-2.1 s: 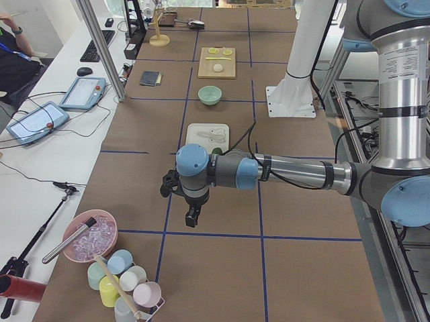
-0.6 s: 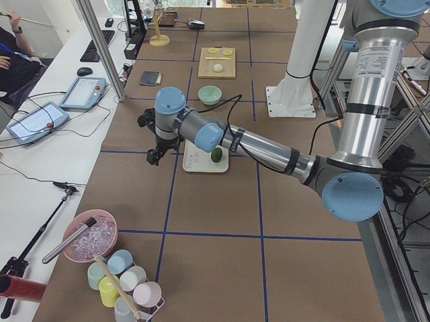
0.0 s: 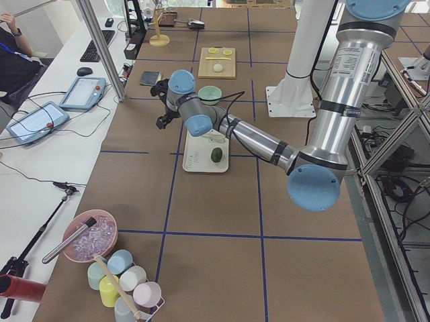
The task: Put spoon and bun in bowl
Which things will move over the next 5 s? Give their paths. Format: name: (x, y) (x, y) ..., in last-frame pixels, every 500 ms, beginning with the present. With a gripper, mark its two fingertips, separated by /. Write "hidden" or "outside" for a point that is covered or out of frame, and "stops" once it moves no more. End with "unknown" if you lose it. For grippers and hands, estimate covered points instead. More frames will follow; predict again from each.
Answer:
white spoon: (210, 135) (210, 135) (210, 135) (210, 135) (210, 135) (209, 131) (208, 125) (204, 112) (200, 99) (203, 96) (204, 97)
robot's left gripper: (163, 128)/(179, 117) (185, 123)/(196, 111) (197, 132)/(205, 121) (202, 138)/(208, 129) (204, 139)/(209, 132) (206, 136)/(208, 133) (205, 126)/(206, 124) (200, 110)/(200, 107) (199, 100)/(198, 98) (203, 96)/(202, 94) (205, 97)/(203, 90)

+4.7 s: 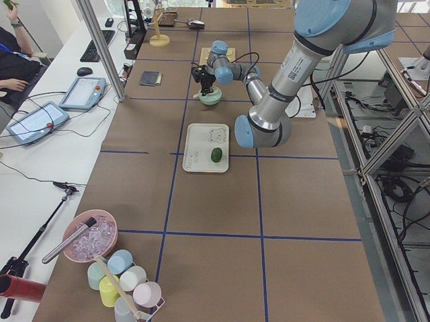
robot's left gripper: (204, 96)/(203, 93) (207, 99)/(205, 89) (200, 105)/(205, 95) (178, 124)/(187, 114) (162, 171)/(174, 156) (178, 224)/(186, 202) (190, 238)/(196, 214) stops
robot's right gripper: (211, 9)/(209, 4) (211, 9)/(209, 4) (209, 10)/(206, 4) (203, 19)/(201, 14) (202, 41)/(200, 36) (208, 57)/(207, 51) (216, 68)/(214, 60) (219, 71)/(218, 64) (219, 70)/(218, 67) (217, 70)/(216, 69) (214, 77)/(214, 76)

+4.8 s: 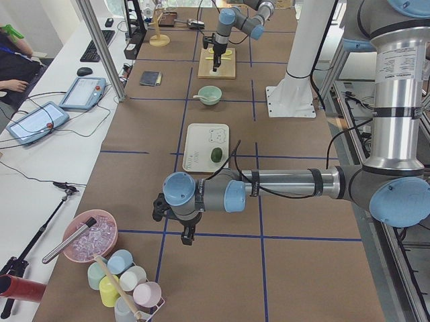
white round bun: (215, 70) (214, 80) (213, 90) (213, 94) stops
robot's left gripper: (191, 238)/(197, 214) (191, 237)/(197, 213) (191, 237)/(197, 213) (191, 237)/(197, 213) (191, 237)/(197, 213) (185, 236)/(193, 213) (186, 233)/(193, 210) (188, 226)/(195, 203) stops
robot's right gripper: (215, 73)/(215, 72) (213, 87)/(213, 87) (214, 92)/(214, 92) (213, 94)/(212, 86) (201, 69)/(199, 60) (195, 37)/(191, 30) (204, 14)/(202, 8) (216, 10)/(215, 4) stops

